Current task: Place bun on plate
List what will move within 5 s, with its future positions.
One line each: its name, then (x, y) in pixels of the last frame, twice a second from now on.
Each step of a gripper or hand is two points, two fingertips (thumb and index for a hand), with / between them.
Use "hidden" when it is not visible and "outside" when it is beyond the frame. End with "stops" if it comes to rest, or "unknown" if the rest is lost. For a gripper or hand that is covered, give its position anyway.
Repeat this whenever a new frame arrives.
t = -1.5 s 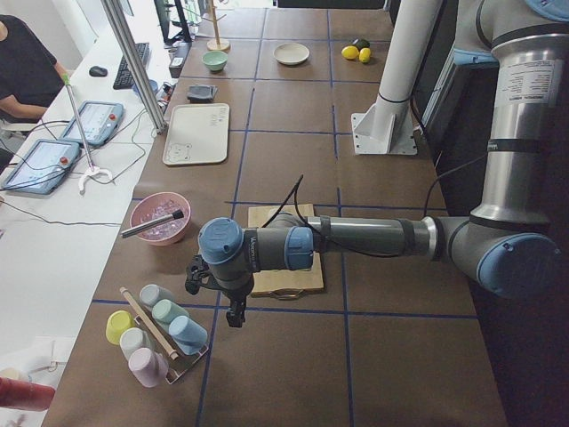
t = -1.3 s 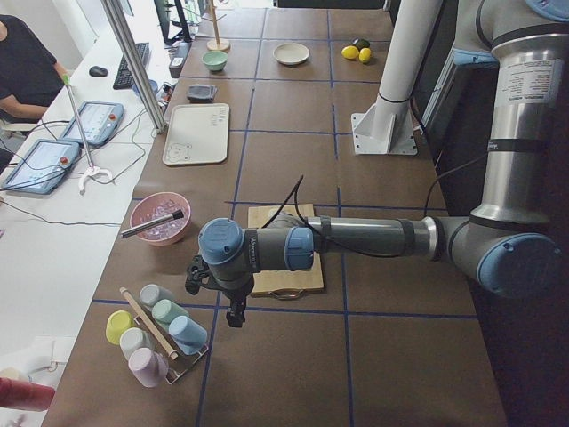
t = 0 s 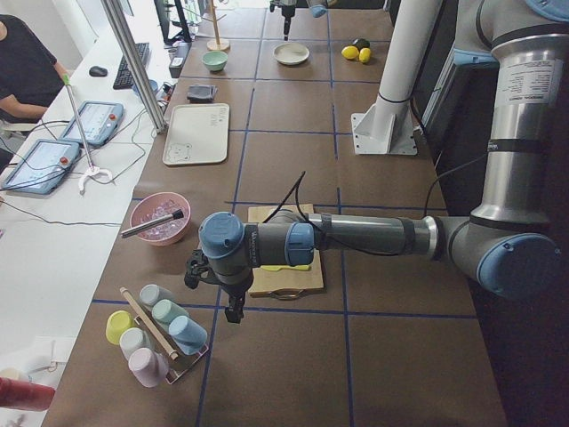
cream round plate: (291, 54) (291, 54) (291, 54) (291, 54) (285, 47) (270, 55) (262, 76) (267, 107) (275, 119) (278, 124) (279, 125)
robot's right gripper: (287, 40)/(288, 33) (292, 48)/(293, 40) (293, 49)/(294, 44) (292, 47)/(292, 46) (288, 38)/(288, 38) (272, 39)/(272, 39) (266, 69)/(266, 69) (276, 101)/(276, 101) (283, 110)/(284, 109) stops

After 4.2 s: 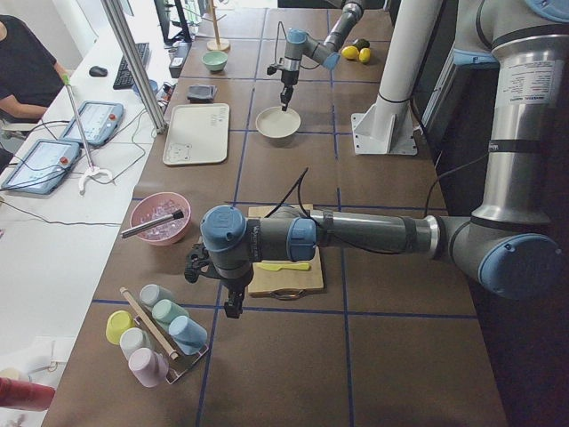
person's hand: (66, 76)/(70, 77) (66, 76)/(70, 77) (66, 76)/(70, 77) (63, 78)/(68, 79) (58, 82)/(63, 84) (53, 86)/(59, 89) (24, 48)/(25, 45) (5, 21)/(2, 14) stops
robot's left gripper: (239, 311)/(247, 279) (239, 311)/(247, 278) (235, 300)/(245, 268) (247, 254)/(253, 226) (270, 216)/(270, 192) (282, 213)/(279, 193) (282, 228)/(280, 208) (283, 229)/(281, 209) (283, 226)/(281, 209) (282, 223)/(281, 213) (282, 222)/(281, 215)
robot's right gripper: (285, 111)/(285, 111) (286, 113)/(286, 112) (282, 109)/(287, 105) (276, 94)/(282, 88) (270, 74)/(273, 64) (266, 52)/(267, 42) (268, 36)/(267, 27) (268, 32)/(268, 23) stops

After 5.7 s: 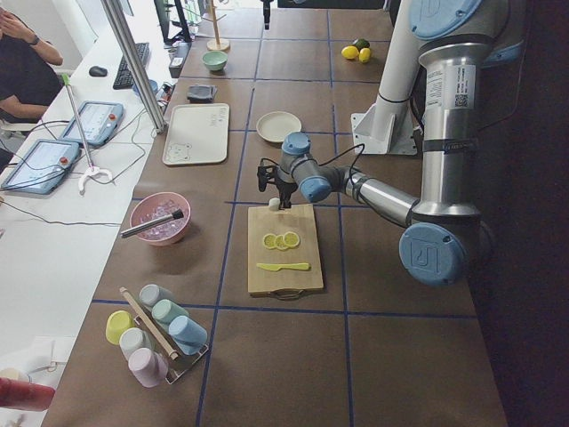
small white bun: (275, 204) (277, 159) (278, 138) (278, 133) (278, 127) (278, 126) (279, 127) (279, 128) hidden hidden hidden
person's hand: (5, 20)/(2, 12) (5, 20)/(2, 13) (16, 32)/(14, 27) (34, 52)/(35, 48) (51, 71)/(55, 70) (60, 80)/(65, 80) (60, 81)/(65, 81) (60, 81)/(65, 81) (62, 78)/(67, 78) stops
robot's left gripper: (283, 202)/(282, 197) (283, 158)/(282, 153) (286, 131)/(285, 127) (284, 123)/(283, 119) (282, 124)/(281, 121) (282, 128)/(281, 122) (283, 129)/(280, 120) (279, 124)/(276, 111) (271, 139)/(271, 124) (253, 165)/(257, 147) (235, 215)/(243, 193)
robot's right gripper: (268, 30)/(268, 21) (272, 27)/(272, 18) (274, 25)/(274, 16) (274, 24)/(274, 16) (274, 23)/(274, 15) (273, 23)/(274, 15) (273, 23)/(274, 14) (272, 19)/(272, 10) (276, 6)/outside (282, 1)/outside (284, 1)/outside

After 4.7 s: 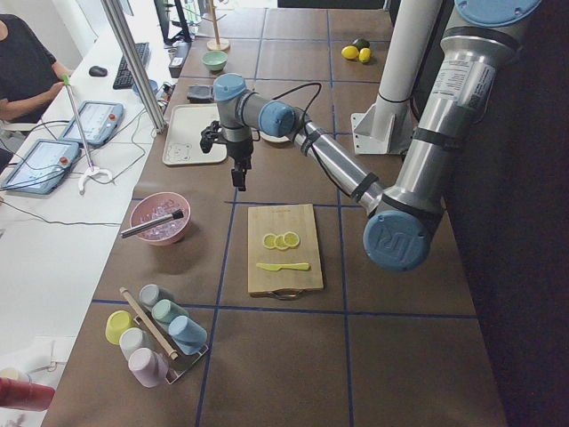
robot's left gripper: (244, 188)/(250, 169) (230, 246)/(239, 220) (242, 307)/(250, 274) (252, 320)/(258, 286) (258, 327)/(263, 293) stops

